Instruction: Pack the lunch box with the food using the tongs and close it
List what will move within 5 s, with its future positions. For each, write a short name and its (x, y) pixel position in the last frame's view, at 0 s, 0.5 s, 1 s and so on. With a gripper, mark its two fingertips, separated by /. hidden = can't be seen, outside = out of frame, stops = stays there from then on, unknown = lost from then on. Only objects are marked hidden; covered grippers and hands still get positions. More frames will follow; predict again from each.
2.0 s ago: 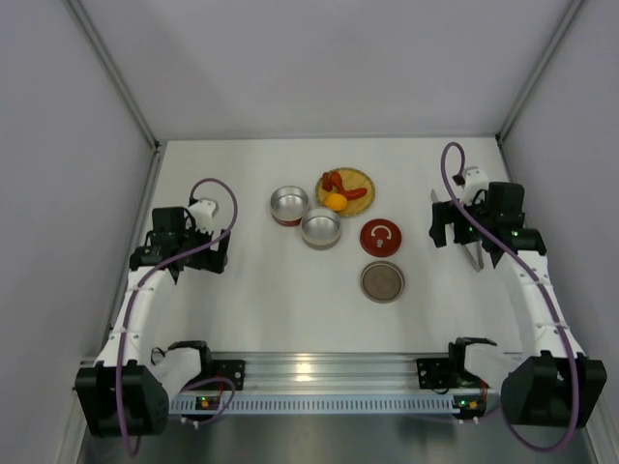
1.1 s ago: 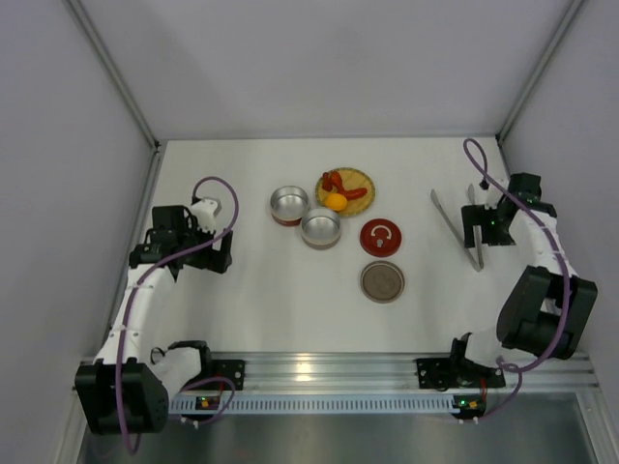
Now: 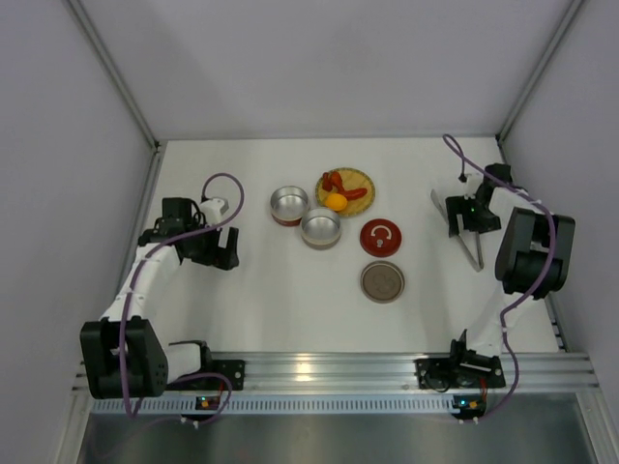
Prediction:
metal tongs: (464, 227) (465, 223) (464, 210) (455, 182) (395, 180) (378, 193) (376, 205) stops
robot's right gripper: (450, 235)/(477, 232) (453, 232)/(470, 230) (455, 214)/(471, 212) (450, 184)/(466, 180) (386, 188)/(399, 179) (373, 200)/(382, 193) (373, 213)/(381, 209) (373, 213)/(382, 211) (376, 213)/(384, 212) (373, 218)/(381, 218) (369, 214)/(378, 214)

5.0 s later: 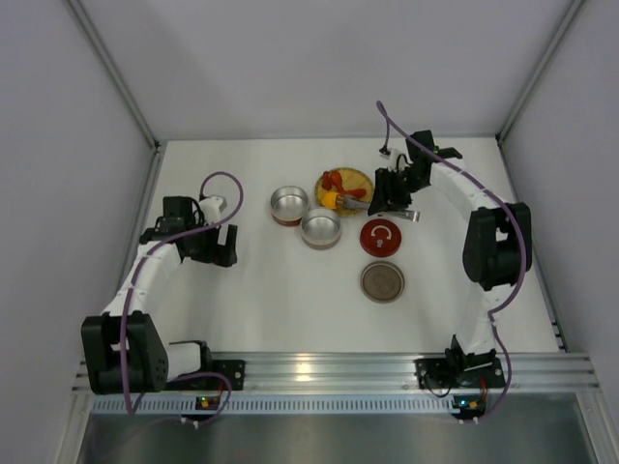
metal tongs: (377, 208) (376, 204) (382, 200) (376, 187) (341, 183) (330, 197) (326, 200) (337, 188) (381, 172) (383, 181) (386, 188)
round orange food piece: (331, 200) (331, 199) (337, 196) (331, 179) (296, 179) (291, 198) (286, 205) stops
robot's right gripper: (369, 214)/(377, 214) (367, 210)/(374, 211) (375, 206)/(378, 207) (378, 182)/(381, 182) (335, 189)/(338, 187) (327, 204)/(330, 202) (318, 212)/(325, 206) (335, 193)/(344, 186) (375, 184)/(384, 171) (379, 193)/(386, 180) (382, 200)/(388, 187)

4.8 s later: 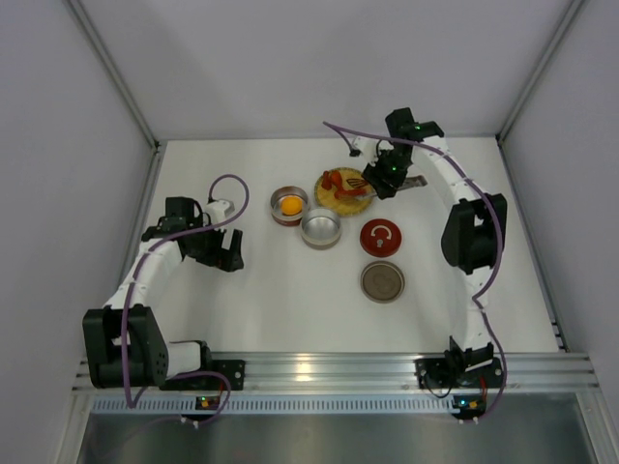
metal tongs: (385, 187) (387, 188) (385, 188) (382, 188) (376, 195) (367, 209) (360, 211) (357, 214) (355, 214) (360, 196) (367, 182)
red sausage: (350, 194) (351, 195) (354, 196) (352, 195) (341, 201) (328, 215) (326, 219) (324, 222) (321, 227) stops
robot's right gripper: (381, 198)/(387, 185) (385, 199)/(389, 188) (386, 197)/(389, 191) (382, 196)/(385, 190) (375, 193)/(379, 187) (365, 217)/(368, 212) (357, 219)/(360, 214) (355, 220)/(358, 215) (352, 225)/(357, 217) (352, 203)/(358, 195) (364, 188)/(373, 180)

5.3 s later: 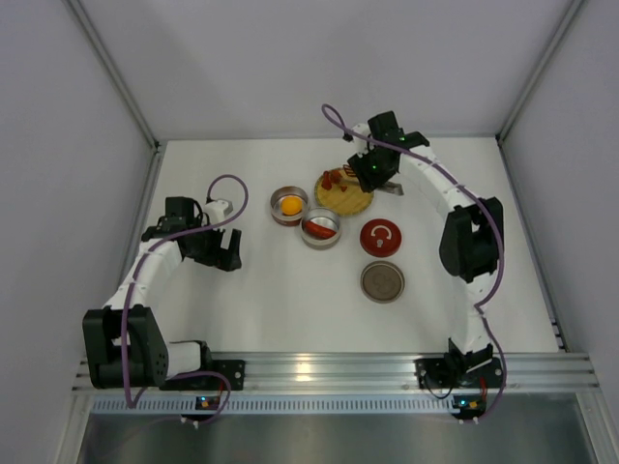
metal tongs: (368, 182) (366, 182) (366, 184) (368, 182) (378, 184) (364, 220) (362, 221) (357, 209) (350, 195) (346, 185) (349, 186)
orange-red toy drumstick: (337, 180) (337, 180) (336, 178) (339, 177) (343, 174) (324, 219) stops
robot's right gripper: (364, 190)/(374, 182) (360, 190)/(371, 182) (361, 192)/(369, 186) (364, 188)/(370, 183) (375, 188)/(381, 183) (360, 228)/(366, 221) (359, 228)/(364, 220) (355, 224)/(364, 210) (346, 192)/(356, 183) (339, 191)/(350, 187) (343, 192)/(354, 189)

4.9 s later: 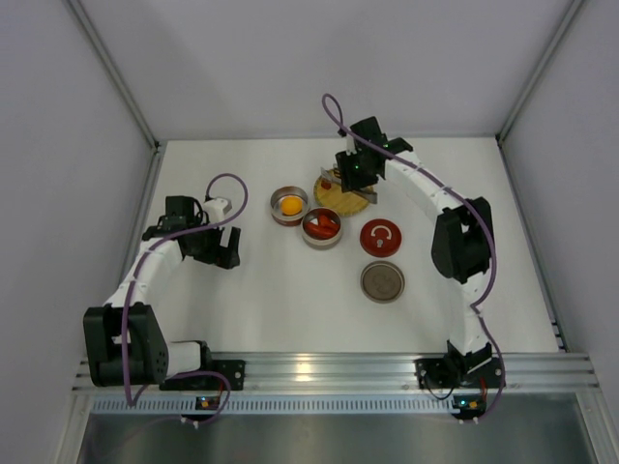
metal tongs: (349, 186) (347, 188) (349, 190) (370, 176) (366, 189) (363, 195) (361, 198) (355, 196) (366, 187) (370, 187) (372, 206)
small dark red meat piece: (327, 182) (325, 183) (327, 184) (335, 186) (335, 186) (334, 186) (334, 186) (334, 186) (340, 183) (339, 184) (335, 205)
robot's right gripper: (343, 191)/(355, 187) (341, 195)/(351, 192) (346, 194)/(351, 193) (364, 180)/(367, 179) (357, 196)/(368, 193) (354, 201)/(366, 198) (351, 205)/(363, 202) (351, 203)/(358, 201) (364, 191)/(369, 190) (366, 191)/(370, 189) (367, 217)/(371, 215)

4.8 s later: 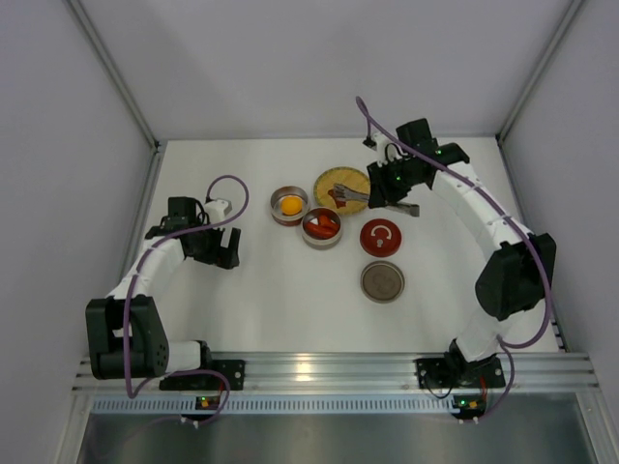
metal tongs: (375, 201) (367, 214) (361, 223) (365, 212) (370, 201) (429, 190) (441, 201) (439, 206) stops
small dark red meat piece: (338, 199) (329, 216) (322, 229) stops
robot's left gripper: (211, 255)/(238, 263) (211, 255)/(238, 263) (211, 255)/(238, 263) (211, 255)/(238, 263) (210, 254)/(237, 262) (211, 254)/(238, 262) (210, 250)/(238, 259) (211, 248)/(238, 260) (220, 249)/(243, 267) stops
robot's right gripper: (370, 206)/(374, 203) (358, 226)/(362, 223) (357, 230)/(360, 227) (353, 235)/(359, 229) (356, 214)/(362, 210) (439, 190)/(447, 189) (433, 213)/(449, 211) (425, 206)/(454, 199) (418, 260)/(420, 240) (399, 306)/(393, 290) (392, 306)/(387, 293)

